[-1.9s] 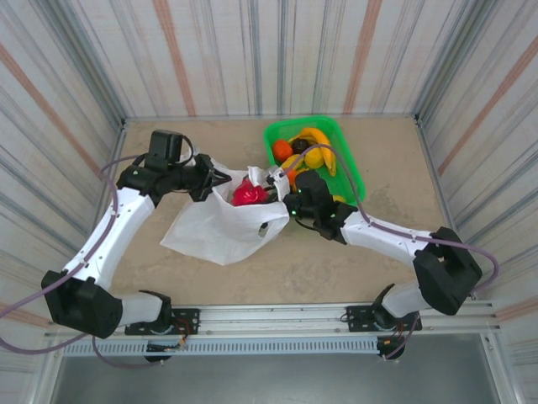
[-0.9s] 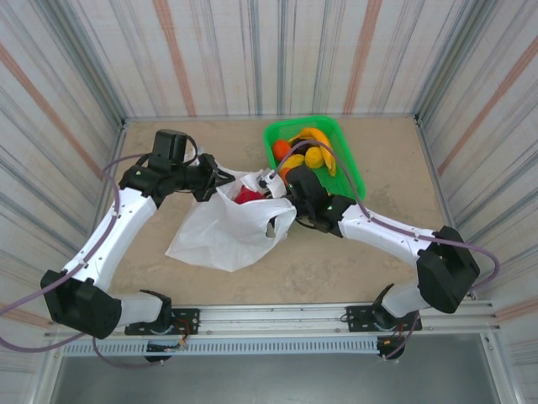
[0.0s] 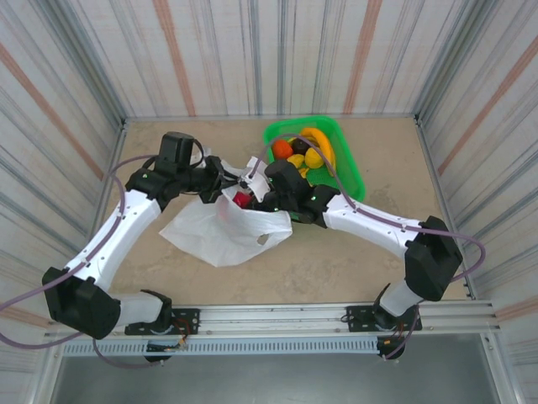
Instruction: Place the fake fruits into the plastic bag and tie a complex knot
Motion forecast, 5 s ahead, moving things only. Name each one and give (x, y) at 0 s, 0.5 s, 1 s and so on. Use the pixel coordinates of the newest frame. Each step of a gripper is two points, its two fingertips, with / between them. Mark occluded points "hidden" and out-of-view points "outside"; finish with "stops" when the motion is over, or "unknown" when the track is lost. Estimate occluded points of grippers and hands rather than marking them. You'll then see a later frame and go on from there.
white plastic bag: (229, 215) (229, 216) (235, 219) (235, 215) (236, 216) (237, 217) stops
red dragon fruit: (238, 205) (235, 208) (230, 226) hidden hidden hidden hidden hidden hidden hidden hidden
robot's left gripper: (240, 181)/(240, 181) (240, 184)/(240, 184) (236, 187)/(236, 187) (232, 185)/(232, 185) (231, 184)/(231, 184) stops
robot's right gripper: (231, 221)/(247, 199) (231, 212)/(249, 191) (234, 200)/(252, 178) (250, 182)/(271, 165) (252, 201)/(270, 189) (250, 215)/(268, 202) (276, 188)/(298, 175) (313, 175)/(340, 175) (311, 188)/(339, 186) (305, 201)/(331, 196) (307, 206)/(328, 202)

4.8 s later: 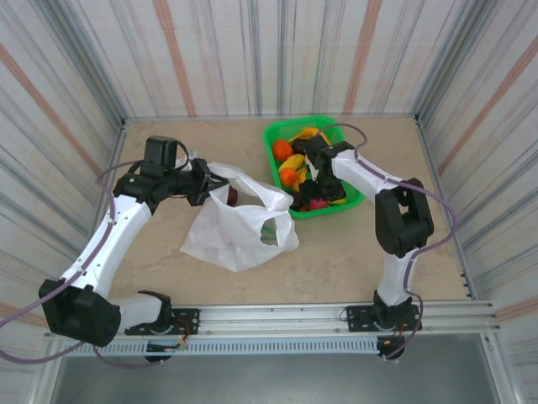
pink-red apple: (318, 202) (319, 201) (323, 193) hidden (313, 162) (267, 173) (245, 184) (247, 191) (243, 201) (240, 210) (249, 208)
robot's right gripper: (306, 205)/(329, 200) (310, 205)/(325, 202) (313, 195)/(330, 192) (319, 180)/(337, 178) (309, 166)/(325, 163) (256, 182)/(268, 172) (226, 190)/(239, 181) (235, 196)/(249, 187) (243, 213)/(256, 202) (230, 219)/(242, 207) (247, 213)/(260, 204)

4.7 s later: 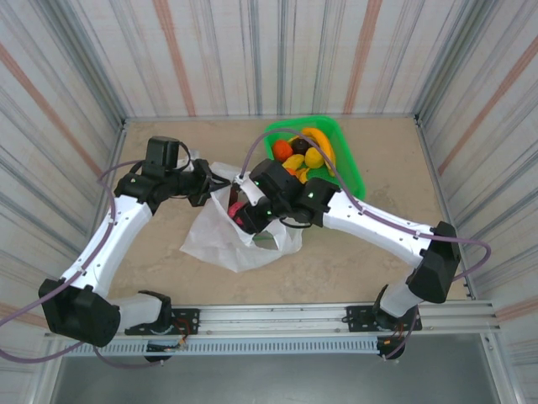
pink-red apple: (240, 213) (256, 205) (248, 210) (245, 218) (245, 219) hidden hidden hidden hidden (246, 227) (246, 227)
robot's left gripper: (229, 184)/(229, 184) (230, 184)/(230, 184) (231, 185)/(231, 185) (231, 183)/(231, 183) (230, 183)/(230, 183) (230, 183)/(230, 183) (230, 183)/(230, 183) (226, 182)/(227, 182) (216, 179)/(216, 179) (208, 180)/(208, 180) (203, 181)/(203, 181)
robot's right gripper: (234, 223)/(247, 211) (250, 212)/(263, 203) (239, 218)/(252, 209) (233, 219)/(251, 207) (237, 216)/(258, 202) (241, 212)/(263, 198) (245, 197)/(269, 185) (263, 182)/(288, 171) (299, 176)/(326, 173) (297, 177)/(320, 174) (282, 169)/(301, 168)

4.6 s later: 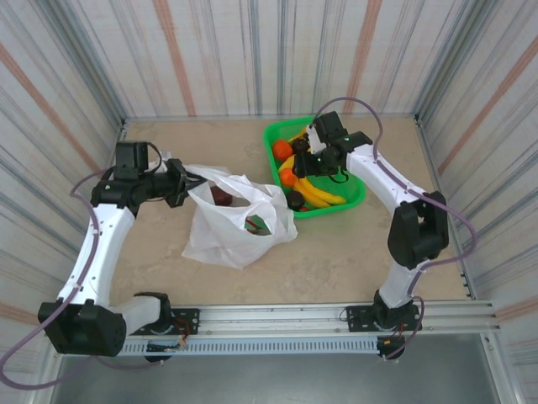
small orange tangerine: (288, 177) (289, 179) (290, 181) (291, 183) (292, 183) (305, 177) (315, 167) (284, 173) (250, 189) (239, 217) (242, 255)
robot's left gripper: (205, 180)/(205, 180) (203, 181)/(203, 181) (203, 182)/(203, 182) (203, 182)/(203, 182) (203, 182)/(203, 182) (204, 183)/(204, 182) (219, 185)/(219, 184) (228, 183)/(228, 183) stops
robot's right gripper: (294, 172)/(315, 170) (279, 170)/(298, 169) (281, 175)/(298, 173) (282, 183)/(300, 181) (283, 183)/(299, 181) (295, 174)/(311, 173) (312, 164)/(328, 166) (281, 168)/(296, 167) (232, 194)/(246, 189) (224, 204)/(243, 198) (225, 201)/(246, 194)

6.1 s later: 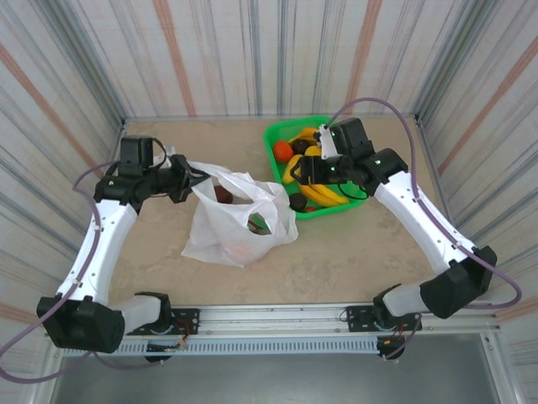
dark purple round fruit: (298, 202) (298, 202) (298, 202) (298, 201) (300, 196) (307, 176) (315, 165) (317, 161) (281, 163) (227, 186) (221, 192)
robot's right gripper: (291, 174)/(314, 173) (301, 199)/(320, 199) (295, 198)/(313, 198) (291, 206)/(309, 204) (294, 202)/(308, 201) (300, 182)/(314, 181) (308, 168)/(323, 168) (308, 165)/(324, 164) (271, 170)/(286, 165) (221, 195)/(234, 188) (217, 203)/(230, 196)

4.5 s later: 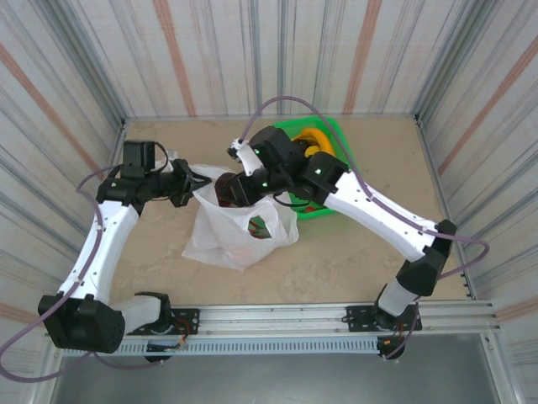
white plastic bag: (240, 216) (240, 217) (241, 217) (241, 218) (241, 218) (241, 218) (241, 218) (241, 218) (237, 213) (232, 208) (230, 205)
pink-red apple: (247, 228) (247, 228) (250, 230) (259, 237) (259, 237) (259, 237) (259, 237) (259, 237) hidden hidden hidden
dark purple round fruit: (227, 186) (221, 192) (224, 201) hidden hidden hidden hidden hidden hidden hidden hidden
robot's left gripper: (210, 181)/(210, 181) (212, 182)/(212, 182) (212, 182)/(212, 182) (212, 182)/(212, 182) (212, 182)/(212, 182) (212, 182)/(212, 182) (213, 183)/(213, 183) (213, 183)/(213, 183) (208, 181)/(213, 172) (190, 178)/(204, 169) (206, 180)/(222, 173)
robot's right gripper: (222, 195)/(235, 187) (217, 203)/(230, 196) (218, 209)/(235, 201) (218, 208)/(236, 199) (219, 203)/(237, 193) (256, 176)/(274, 164) (266, 200)/(277, 187) (259, 200)/(264, 194) (265, 181)/(265, 181) (265, 163)/(265, 163) (257, 164)/(257, 164)

